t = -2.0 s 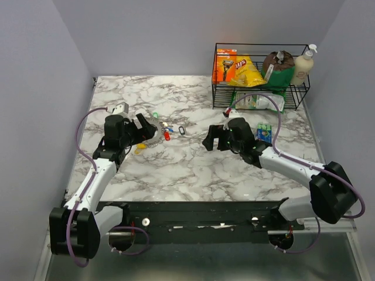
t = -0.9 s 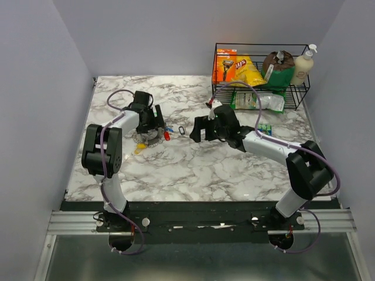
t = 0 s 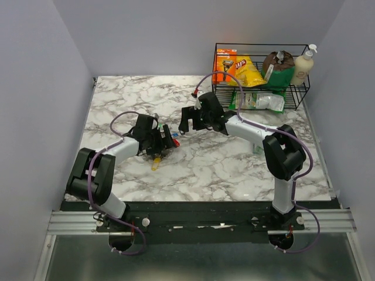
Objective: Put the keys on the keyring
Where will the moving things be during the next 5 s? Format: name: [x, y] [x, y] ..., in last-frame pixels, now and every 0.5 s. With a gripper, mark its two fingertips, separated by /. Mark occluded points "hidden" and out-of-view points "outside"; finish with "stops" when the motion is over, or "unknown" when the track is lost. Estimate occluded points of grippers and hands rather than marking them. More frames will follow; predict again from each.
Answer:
robot's left gripper: [161, 150]/[175, 146] [153, 138]/[168, 133] [138, 135]/[154, 128] [122, 127]/[140, 122] [115, 126]/[134, 122] [115, 129]/[134, 125] [117, 126]/[136, 121] [126, 128]/[144, 121] [131, 132]/[148, 126] stops
robot's right gripper: [179, 128]/[194, 125] [180, 131]/[195, 128] [199, 136]/[215, 132] [247, 133]/[267, 132] [252, 126]/[273, 126] [244, 126]/[265, 123] [232, 123]/[250, 118] [195, 133]/[210, 127] [178, 143]/[187, 138] [172, 149]/[177, 146] [170, 150]/[176, 147]

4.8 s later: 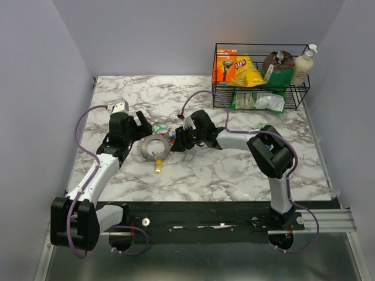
metal keyring disc: [156, 148] [156, 148] [156, 148] [155, 148] [155, 148] [154, 148] [156, 150] [159, 153] stops
yellow-tagged key: [158, 166] [158, 166] [158, 166] [157, 166] [157, 166] [156, 166] [157, 168] [159, 171] stops
green-tagged key: [158, 128] [158, 128] [158, 128] [158, 128] [158, 128] [159, 128] [160, 130] [164, 133] [167, 135] stops
red-tagged key: [176, 143] hidden hidden [174, 143] [174, 143] [174, 144] [174, 145] hidden [181, 150] hidden hidden
blue-tagged key: [174, 136] [174, 136] [174, 136] [174, 137] [173, 137] [173, 137] [175, 139] [178, 142] stops
robot's right gripper: [171, 150]/[176, 148] [170, 151]/[176, 148] [169, 150]/[174, 148] [171, 151]/[172, 150] [170, 152]/[172, 151] [170, 152]/[170, 152] [172, 154]/[172, 154] [175, 157]/[175, 157] [177, 161]/[179, 158] [175, 155]/[178, 152] [177, 160]/[180, 157]

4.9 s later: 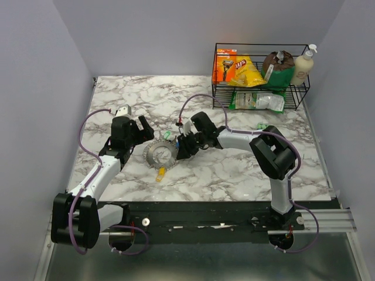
metal keyring disc: [161, 155] [160, 155] [160, 155] [160, 155] [160, 155] [159, 155] [163, 151] [174, 152] [180, 157] [185, 162] [186, 162]
yellow-tagged key: [161, 174] [160, 174] [159, 174] [159, 174] [159, 174] [158, 174] [155, 163] [176, 167] [184, 171] [189, 175] [192, 176]
robot's left gripper: [136, 134]/[152, 129] [136, 134]/[153, 130] [136, 134]/[153, 130] [136, 134]/[153, 130] [136, 134]/[153, 130] [136, 134]/[152, 129] [137, 128]/[153, 126] [147, 129]/[161, 132] [160, 135]/[169, 146] [173, 143]/[176, 152] [183, 146]/[185, 151]
robot's right gripper: [177, 159]/[180, 156] [176, 161]/[179, 158] [176, 162]/[179, 159] [176, 162]/[179, 160] [174, 161]/[176, 160] [175, 161]/[175, 161] [172, 149]/[172, 149] [174, 143]/[174, 143] [180, 141]/[180, 141] [183, 147]/[183, 147] [185, 149]/[185, 149]

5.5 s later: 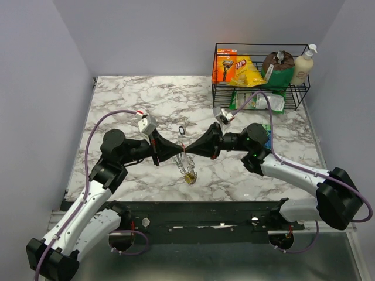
yellow-tagged key: [190, 179] [195, 173] [188, 173] [189, 177] [188, 181] [189, 183] [192, 180] [196, 176] [196, 177] stops
robot's left gripper: [183, 148]/[183, 148] [183, 147]/[183, 147] [178, 145]/[178, 145] [175, 147]/[175, 147] [180, 151]/[180, 151] [180, 152]/[180, 152] [181, 152]/[181, 152] [182, 152]/[182, 152] [182, 153]/[182, 153] [182, 148]/[184, 153] [176, 133]/[184, 145]
robot's right gripper: [185, 149]/[185, 149] [185, 150]/[185, 146] [188, 153]/[189, 137] [187, 151]/[189, 134] [185, 154]/[184, 142] [184, 154]/[183, 149] [184, 153]/[183, 150] [183, 153]/[183, 152] [182, 153]/[182, 153] [183, 152]/[183, 152] [188, 150]/[188, 150]

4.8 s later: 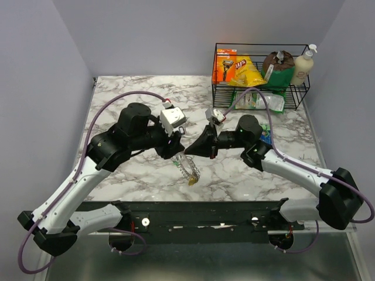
metal keyring disc: [187, 167] [192, 162] [193, 165] [191, 166] [193, 167] [195, 167] [194, 163] [192, 160] [190, 158] [186, 161] [188, 162]
yellow-tagged key: [193, 181] [201, 178] [202, 180] [199, 182] [203, 183] [204, 182] [202, 179] [200, 175] [195, 175] [186, 179] [184, 179]
green-tagged key: [176, 163] [177, 163] [177, 169] hidden [177, 168] [179, 166] [180, 161] [180, 156] [179, 154] [175, 158] hidden
robot's left gripper: [179, 138]/[185, 148] [178, 135]/[185, 148] [192, 146]/[194, 157] [188, 147]/[189, 155] [187, 147]/[189, 151] [192, 146]/[193, 154] [195, 150]/[195, 150] [193, 146]/[193, 146] [188, 147]/[188, 147] stops
robot's right gripper: [185, 151]/[185, 151] [193, 146]/[193, 146] [195, 145]/[195, 145] [193, 148]/[193, 148] [194, 150]/[194, 150] [196, 150]/[196, 150] [196, 149]/[196, 149] [198, 153]/[196, 143] [196, 149]/[195, 134] [190, 150]/[189, 141] [189, 150]/[188, 147]

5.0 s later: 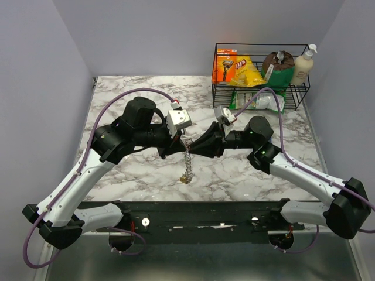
metal keyring disc: [188, 162] [187, 164] [186, 164] [188, 164] [192, 159] [195, 157] [197, 157] [201, 157] [199, 156] [195, 153] [190, 150]
yellow-tagged key: [184, 179] [185, 182] [184, 182] [184, 182] [187, 178] [190, 177] [194, 177] [202, 177] [194, 175] [186, 171] [183, 167]
green-tagged key: hidden [182, 160] [180, 159] [180, 160] [184, 156] [190, 154] [191, 153] [192, 153] [195, 150] [199, 148] hidden
red-tagged key: [188, 148] [189, 152] [188, 151] [191, 152] [197, 148] [200, 145] [200, 144] [201, 143] [202, 144] [200, 141] [197, 137]
robot's left gripper: [187, 149]/[187, 149] [187, 149]/[187, 149] [187, 149]/[187, 149] [182, 134]/[188, 146] [184, 132]/[191, 145] [194, 135]/[197, 145] [197, 138]/[199, 143] [197, 138]/[199, 145] [199, 140]/[199, 140] [195, 138]/[195, 138] [188, 142]/[188, 142]
robot's right gripper: [189, 150]/[188, 147] [188, 149]/[188, 149] [188, 149]/[188, 149] [191, 146]/[191, 146] [199, 140]/[199, 140] [202, 139]/[202, 139] [201, 139]/[201, 139] [202, 140]/[202, 140] [202, 139]/[202, 139] [201, 145]/[200, 135] [200, 149]/[201, 131]

